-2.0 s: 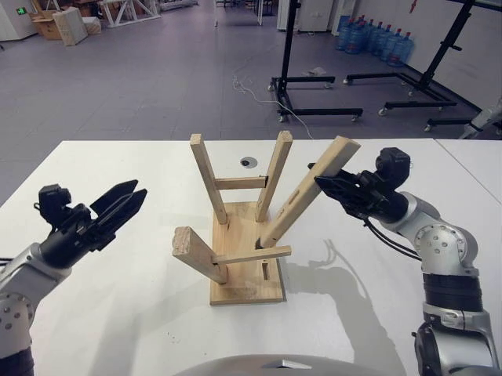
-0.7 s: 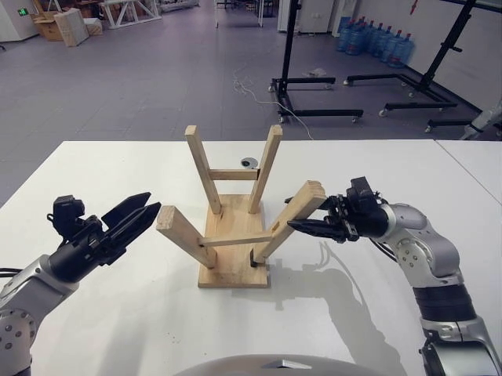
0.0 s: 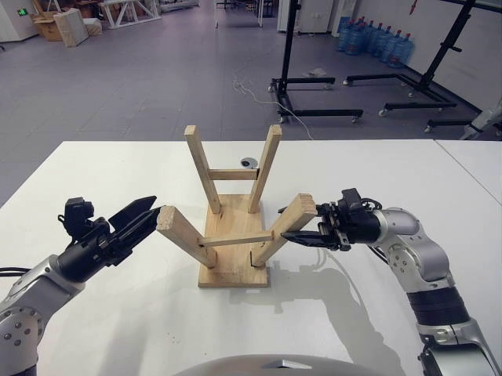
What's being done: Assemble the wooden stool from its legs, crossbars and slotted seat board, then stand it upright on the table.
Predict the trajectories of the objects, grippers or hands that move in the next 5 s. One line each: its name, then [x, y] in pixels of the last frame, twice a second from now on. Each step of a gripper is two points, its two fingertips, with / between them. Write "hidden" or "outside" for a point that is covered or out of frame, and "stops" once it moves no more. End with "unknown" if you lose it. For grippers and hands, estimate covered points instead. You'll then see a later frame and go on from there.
wooden stool: [233, 219] [231, 219] [230, 217] [218, 227] [202, 239] [202, 239] [206, 242] [209, 245] [209, 246] [210, 247] [215, 247]
wooden stool leg: [283, 230] [282, 233] [280, 228] [269, 230] [256, 233] [259, 239] [269, 233] [280, 223] [280, 222] [278, 222] [283, 222]
left gripper: [156, 197]/[163, 207] [155, 197]/[163, 207] [158, 193]/[169, 202] [171, 199]/[183, 209] [186, 206]/[199, 218] [155, 215]/[172, 226] [164, 240]/[185, 254] [183, 268]/[207, 286] [186, 265]/[207, 284] [155, 255]/[184, 262] [158, 256]/[188, 262]
right gripper: [278, 211]/[281, 234] [277, 213]/[278, 237] [276, 208]/[277, 231] [268, 201]/[269, 230] [258, 193]/[260, 230] [286, 161]/[293, 196] [293, 149]/[300, 180] [295, 142]/[301, 168] [303, 97]/[286, 139] [246, 150]/[242, 193] [249, 167]/[248, 207]

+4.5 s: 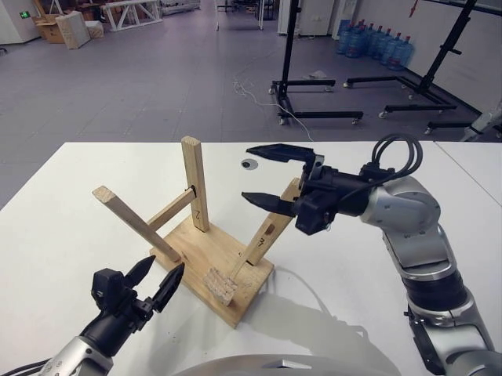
wooden stool: [210, 247] [215, 247] [219, 248] [223, 248] [222, 248] [221, 248] [218, 247] [210, 239] [198, 230] stops
wooden stool leg: [278, 222] [283, 222] [288, 222] [292, 222] [292, 222] [292, 223] [288, 230] [271, 238] [251, 244] stops
left gripper: [155, 255]/[184, 262] [158, 256]/[188, 262] [161, 256]/[191, 261] [165, 256]/[195, 261] [172, 247]/[201, 252] [176, 215]/[203, 225] [180, 214]/[200, 226] [155, 193]/[175, 204] [149, 146]/[178, 166] [182, 158]/[200, 193] [211, 189]/[219, 226]
right gripper: [246, 150]/[242, 193] [249, 167]/[248, 207] [251, 185]/[255, 221] [252, 182]/[255, 219] [262, 118]/[246, 161] [330, 125]/[306, 150] [340, 168]/[320, 184] [324, 191]/[315, 202] [315, 175]/[315, 189] [302, 172]/[307, 192] [287, 189]/[300, 215]

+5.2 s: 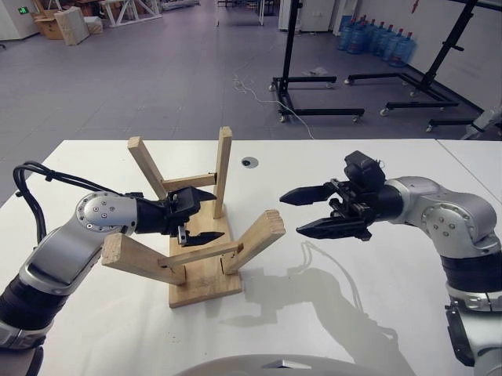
wooden stool: [200, 230] [198, 237] [196, 243] [195, 247] [196, 247] [200, 247] [200, 247] [203, 243] [209, 235] [214, 227] [221, 215]
wooden stool leg: [253, 242] [255, 244] [256, 245] [258, 245] [260, 244] [262, 242] [262, 242] [263, 239] [265, 234] [267, 230] [267, 219]
left gripper: [217, 197]/[224, 233] [223, 204]/[230, 241] [230, 211]/[236, 248] [223, 193]/[233, 231] [164, 189]/[185, 227] [132, 243]/[155, 287] [143, 263]/[168, 307] [159, 251]/[184, 294] [180, 229]/[203, 271] [201, 206]/[222, 248] [198, 184]/[217, 219]
right gripper: [279, 200]/[296, 230] [263, 206]/[279, 239] [246, 212]/[261, 248] [233, 215]/[248, 253] [230, 211]/[244, 251] [231, 207]/[242, 246] [230, 206]/[241, 245] [232, 206]/[242, 244] [236, 205]/[246, 242] [239, 204]/[249, 240] [240, 191]/[246, 225]

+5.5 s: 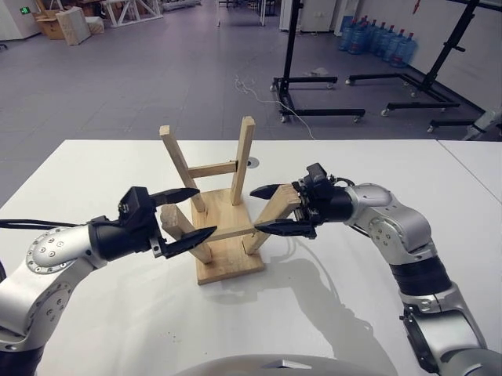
wooden stool: [224, 214] [222, 212] [220, 211] [217, 209] [213, 212] [208, 219] [208, 219] [205, 222] [198, 235] [198, 240] [199, 241]
wooden stool leg: [271, 219] [266, 220] [263, 219] [258, 218] [242, 228] [220, 245] [220, 245] [205, 251] [146, 264] [131, 266] [131, 266]
left gripper: [199, 190]/[217, 227] [154, 120]/[180, 157] [159, 118]/[186, 148] [157, 132]/[187, 153] [121, 131]/[160, 149] [81, 134]/[128, 150] [162, 125]/[203, 153] [194, 131]/[227, 162] [157, 134]/[189, 161] [140, 138]/[176, 164] [133, 110]/[167, 141]
right gripper: [249, 193]/[254, 226] [266, 129]/[272, 163] [251, 136]/[258, 175] [260, 125]/[260, 147] [255, 136]/[254, 158] [219, 190]/[226, 237] [267, 164]/[264, 187] [256, 169]/[255, 192] [257, 219]/[254, 255] [266, 198]/[274, 238] [250, 161]/[251, 204]

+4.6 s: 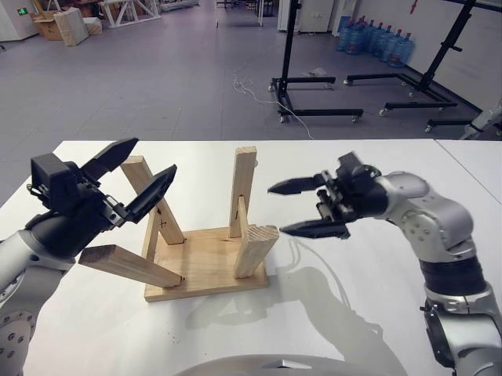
wooden stool: [198, 241] [199, 241] [199, 241] [199, 240] [200, 237] [200, 236] [199, 234] [207, 235] [214, 235] [227, 241] [240, 246]
wooden stool leg: [131, 266] [131, 266] [131, 266] [132, 263] [134, 258] [134, 258] [135, 258] [150, 262] [161, 263] [175, 245] [190, 227]
left gripper: [138, 139]/[176, 164] [131, 102]/[165, 135] [140, 116]/[167, 150] [156, 150]/[179, 180] [159, 174]/[182, 203] [147, 219]/[164, 251] [135, 263]/[146, 298] [159, 244]/[178, 279] [169, 252]/[188, 279] [181, 246]/[197, 267] [194, 239]/[205, 255]
right gripper: [267, 190]/[279, 230] [246, 154]/[244, 198] [223, 154]/[214, 200] [208, 171]/[200, 216] [217, 187]/[213, 227] [241, 214]/[240, 250] [265, 242]/[267, 273] [263, 237]/[257, 266] [271, 230]/[264, 255] [283, 227]/[277, 246] [296, 224]/[289, 238]

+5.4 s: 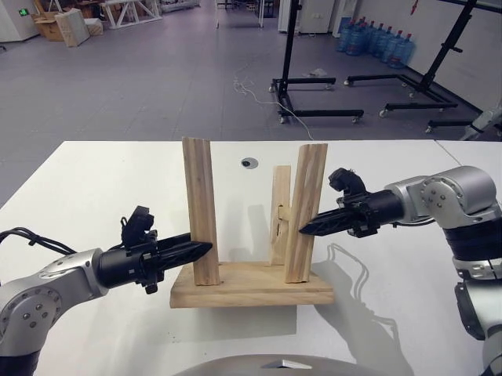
wooden stool: [251, 251] [245, 251] [243, 252] [245, 255] [249, 256] [254, 257] [255, 256] [251, 250] [256, 230] [254, 205] [254, 191]
wooden stool leg: [202, 212] [201, 208] [202, 206] [206, 208] [208, 211] [211, 214] [211, 215] [207, 210] [205, 184] hidden hidden
left gripper: [204, 233]/[212, 245] [194, 230]/[199, 236] [167, 227]/[174, 236] [117, 228]/[129, 248] [146, 242]/[154, 268] [174, 256]/[178, 287] [189, 264]/[192, 295] [194, 268]/[196, 288] [174, 220]/[180, 232] [172, 178]/[177, 177] [163, 152]/[168, 144]
right gripper: [306, 222]/[299, 231] [297, 217]/[290, 225] [298, 212]/[293, 219] [314, 208]/[314, 215] [317, 237]/[317, 254] [320, 266]/[321, 294] [323, 272]/[321, 302] [316, 268]/[313, 290] [342, 231]/[339, 247] [335, 204]/[335, 202] [321, 193]/[327, 174]

